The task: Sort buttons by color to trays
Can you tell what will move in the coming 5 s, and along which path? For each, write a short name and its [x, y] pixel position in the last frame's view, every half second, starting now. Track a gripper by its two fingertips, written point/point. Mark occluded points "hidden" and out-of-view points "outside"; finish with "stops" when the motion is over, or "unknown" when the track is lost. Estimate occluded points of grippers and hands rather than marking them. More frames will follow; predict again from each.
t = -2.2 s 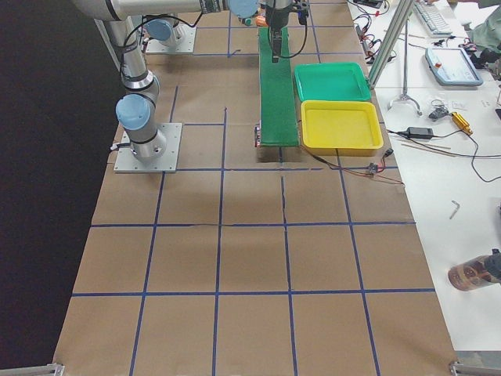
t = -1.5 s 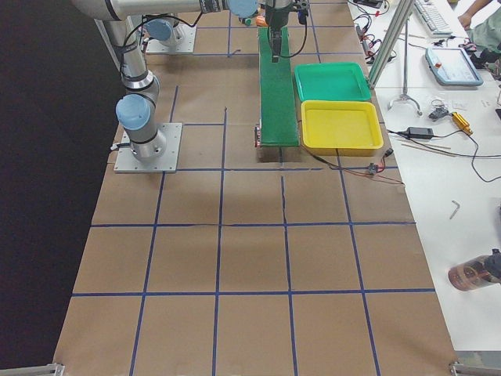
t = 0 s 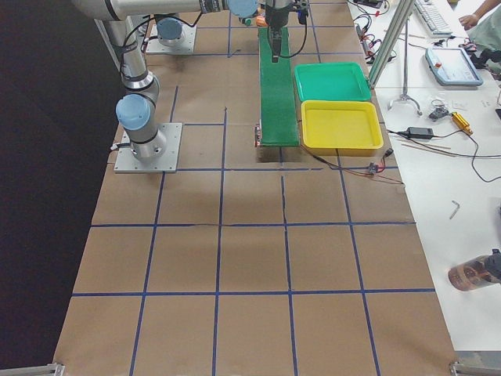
robot's left gripper: outside outside outside/[258, 6] [268, 13]/[259, 19] [265, 23]/[256, 28] [264, 24]/[257, 29] [266, 20]/[261, 24] [270, 15]/[264, 19] [271, 24]/[262, 26] [271, 28]/[262, 29] [271, 32]/[263, 32]
robot's right gripper: [274, 46]/[275, 62] [274, 46]/[275, 62] [274, 46]/[275, 61] [274, 46]/[275, 62] [274, 46]/[275, 62] [274, 46]/[275, 62] [274, 46]/[275, 61] [265, 50]/[275, 65] [251, 53]/[271, 62] [251, 61]/[273, 63] [255, 61]/[278, 60]

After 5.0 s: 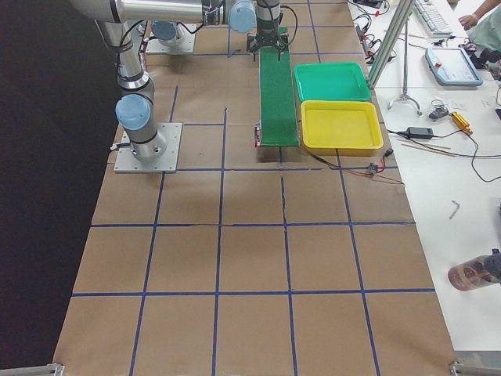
orange cylinder: hidden hidden hidden [271, 49] [271, 55] [272, 60] [272, 66] [273, 72] [273, 78] [273, 85] [274, 91]
robot's left gripper: [272, 32]/[263, 33] [277, 28]/[262, 29] [278, 9]/[262, 13] outside/[260, 6] [268, 9]/[260, 15] [266, 14]/[259, 20] [265, 15]/[260, 21] [265, 16]/[262, 19] [267, 10]/[263, 13] [273, 11]/[266, 13] [275, 24]/[268, 25]

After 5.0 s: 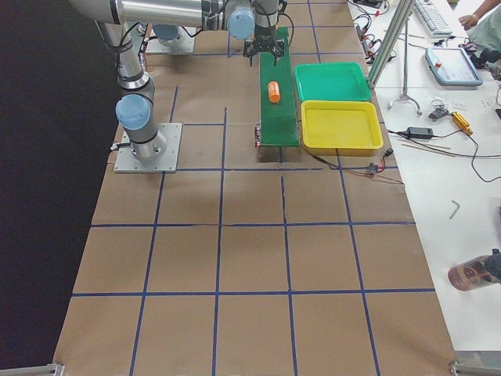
orange cylinder: [274, 92] [274, 100] [275, 109] [275, 117] [276, 125] [276, 136] [277, 162] [275, 176] [271, 177] [267, 177] [264, 177]
yellow push button: hidden hidden hidden [272, 51] [273, 57] [274, 63] [274, 68] [274, 74] [275, 80] [279, 86] [286, 93]
robot's left gripper: [275, 25]/[268, 26] [274, 30]/[266, 30] [279, 27]/[262, 28] [273, 11]/[257, 13] [255, 8]/[241, 10] [248, 16]/[235, 17] [247, 20]/[238, 22] [250, 17]/[244, 18] [266, 12]/[260, 12] [274, 20]/[266, 21] [273, 31]/[266, 31]
robot's right gripper: [252, 65]/[273, 65] [251, 66]/[273, 66] [250, 66]/[272, 66] [251, 66]/[273, 67] [252, 67]/[274, 68] [259, 70]/[280, 71] [260, 67]/[279, 68] [260, 71]/[278, 72] [264, 79]/[283, 79] [267, 92]/[282, 92] [273, 100]/[281, 100]

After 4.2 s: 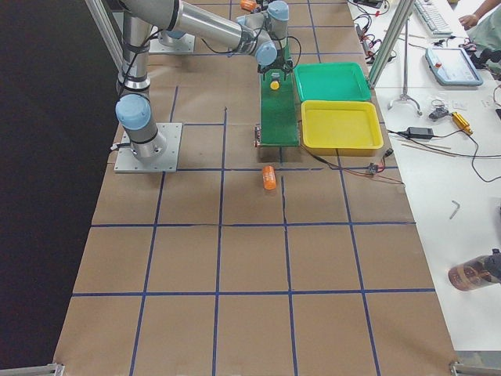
orange cylinder: [269, 177] [266, 177] [263, 178] stops
yellow push button: [275, 82] [282, 89] [289, 95] [296, 102] [312, 115] [323, 124] stops
green push button: hidden hidden hidden hidden hidden [273, 52] [274, 59] [275, 66] [275, 73] [276, 80] [278, 87]
robot's left gripper: [271, 13]/[264, 14] [273, 26]/[266, 26] [273, 31]/[265, 32] [278, 25]/[263, 26] [276, 5]/[261, 8] outside/[255, 1] [259, 4]/[244, 3] [254, 9]/[240, 5] [257, 14]/[243, 11] [257, 15]/[247, 13] [261, 11]/[256, 10]
robot's right gripper: [265, 84]/[284, 84] [269, 95]/[281, 96] [277, 104]/[284, 104] [296, 106]/[304, 105] [317, 110]/[325, 109] [312, 104]/[332, 101] [291, 84]/[312, 84] [269, 65]/[289, 68] [262, 67]/[281, 67] [266, 78]/[285, 75] [271, 91]/[290, 88]

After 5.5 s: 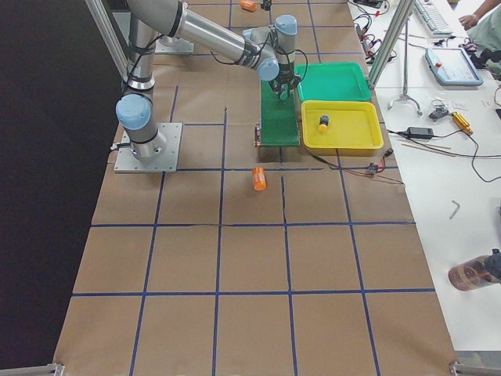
green push button: [283, 93] [294, 91] [304, 89] [314, 87] [311, 90] [308, 92] stops
yellow push button: [266, 4] [268, 13] [269, 23] [271, 32] [271, 40] [272, 47] [272, 53] [272, 59] [273, 65] [273, 72] [274, 79]
orange cylinder: [248, 5] [248, 5] [248, 5] [248, 5] [248, 5] [248, 5] hidden hidden hidden hidden [268, 2]
robot's left gripper: [267, 7]/[262, 7] [271, 18]/[265, 18] [270, 30]/[265, 30] [275, 33]/[265, 34] [280, 18]/[265, 20] outside/[261, 1] outside [253, 1]/[246, 6] [249, 7]/[243, 11] [253, 2]/[248, 4] [266, 2]/[259, 4]
robot's right gripper: [279, 97]/[287, 96] [292, 90]/[300, 89] [311, 82]/[320, 82] [312, 82]/[324, 82] [310, 76]/[329, 76] [296, 67]/[316, 69] [274, 65]/[294, 67] [266, 62]/[286, 63] [262, 69]/[281, 67] [261, 73]/[280, 72] [265, 79]/[283, 78]

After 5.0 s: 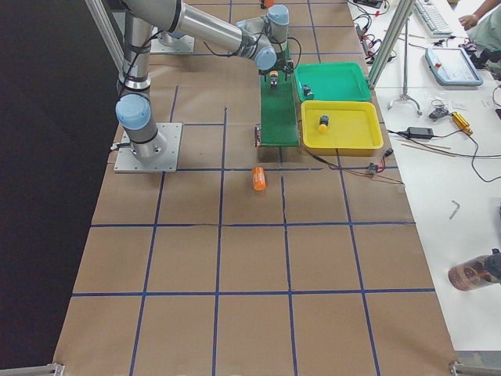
yellow push button: [274, 79] [278, 86] [283, 92] [293, 95] [325, 104] [344, 115] [356, 126] stops
orange cylinder: [268, 2] [270, 13] [272, 21] [272, 26] [271, 33] [271, 40] [272, 46] [273, 53] [273, 61] [273, 67] [274, 70]
robot's left gripper: [267, 2]/[260, 4] [274, 17]/[265, 18] [273, 26]/[265, 27] [273, 31]/[264, 31] [277, 29]/[263, 29] [280, 9]/[265, 12] outside outside [270, 3]/[257, 2] [268, 8]/[256, 6] [267, 6]/[261, 6]
robot's right gripper: [265, 80]/[284, 79] [270, 88]/[286, 89] [277, 98]/[284, 98] [286, 100]/[294, 100] [320, 103]/[327, 102] [340, 113]/[350, 111] [336, 102]/[356, 99] [306, 82]/[327, 82] [274, 73]/[295, 75] [266, 69]/[287, 70] [265, 67]/[286, 69]

